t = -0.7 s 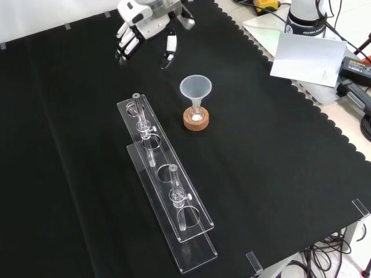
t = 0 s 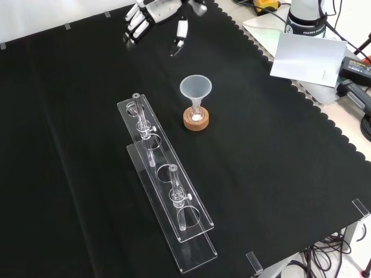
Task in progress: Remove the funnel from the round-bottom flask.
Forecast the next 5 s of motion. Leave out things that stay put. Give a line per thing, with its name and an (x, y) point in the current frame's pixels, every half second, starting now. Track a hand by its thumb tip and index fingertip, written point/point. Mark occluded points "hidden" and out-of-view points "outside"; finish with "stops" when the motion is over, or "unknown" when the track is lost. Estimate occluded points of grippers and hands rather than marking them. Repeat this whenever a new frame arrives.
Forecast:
white five-fingered robot hand: (172, 55)/(129, 47) (195, 57)/(149, 51) (218, 59)/(169, 55) (227, 65)/(177, 65) (226, 76)/(175, 78) (224, 86)/(174, 91) (222, 92)/(172, 97) (220, 94)/(172, 100) (219, 95)/(172, 102) (215, 95)/(175, 101) (214, 93)/(176, 97)

